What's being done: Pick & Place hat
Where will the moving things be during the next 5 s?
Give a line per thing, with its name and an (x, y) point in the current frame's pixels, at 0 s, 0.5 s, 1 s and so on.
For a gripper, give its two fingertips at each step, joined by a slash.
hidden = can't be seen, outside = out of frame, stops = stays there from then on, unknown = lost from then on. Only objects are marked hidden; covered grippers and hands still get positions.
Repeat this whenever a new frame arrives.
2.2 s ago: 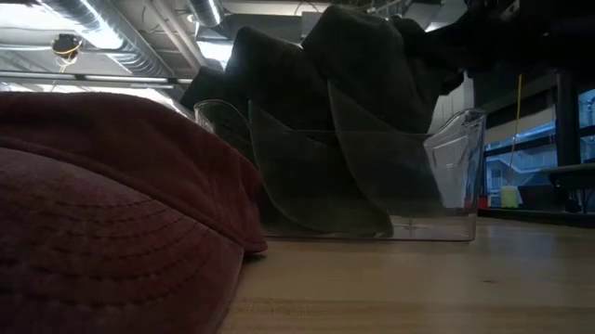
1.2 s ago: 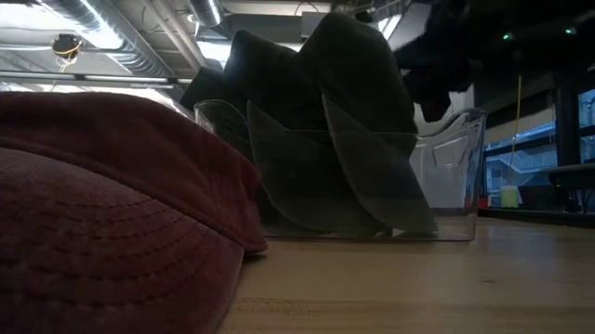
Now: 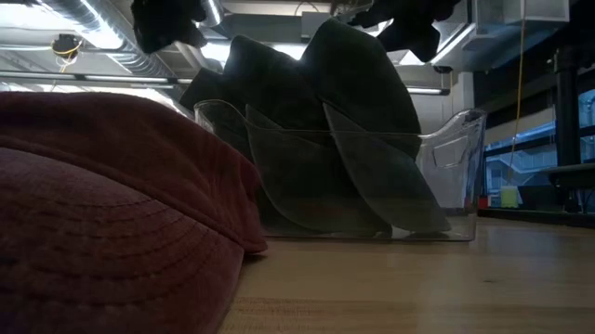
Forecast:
red cap: (117, 213) (117, 213) (117, 213) (115, 216) (113, 220) (113, 91) (252, 35) (308, 20) (322, 19) (337, 12) (336, 16)
robot's left gripper: (202, 43)/(203, 22) (155, 94)/(149, 69) (121, 187)/(104, 173) (103, 234)/(81, 233) (85, 228)/(84, 228) outside outside outside outside outside outside
robot's right gripper: (344, 30)/(347, 52) (345, 31)/(346, 52) (346, 33)/(347, 53) (346, 33)/(347, 53) (346, 33)/(347, 53) outside outside outside outside outside outside

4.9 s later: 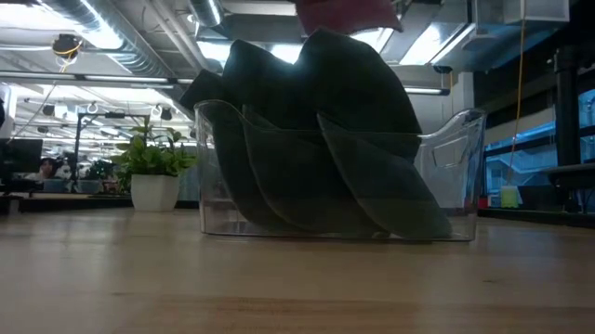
red cap: (346, 9) (319, 53) hidden hidden hidden hidden hidden hidden hidden hidden hidden
robot's left gripper: outside outside outside outside outside outside outside outside outside (178, 40)/(179, 28) (156, 66)/(155, 55)
robot's right gripper: outside (290, 14)/(290, 15) (297, 58)/(297, 57) (298, 56)/(298, 55) (304, 77)/(304, 76) (307, 97)/(306, 95) (309, 100)/(309, 99) (305, 108)/(313, 107) (314, 65)/(323, 74) (414, 23)/(402, 51) (434, 32)/(416, 58)

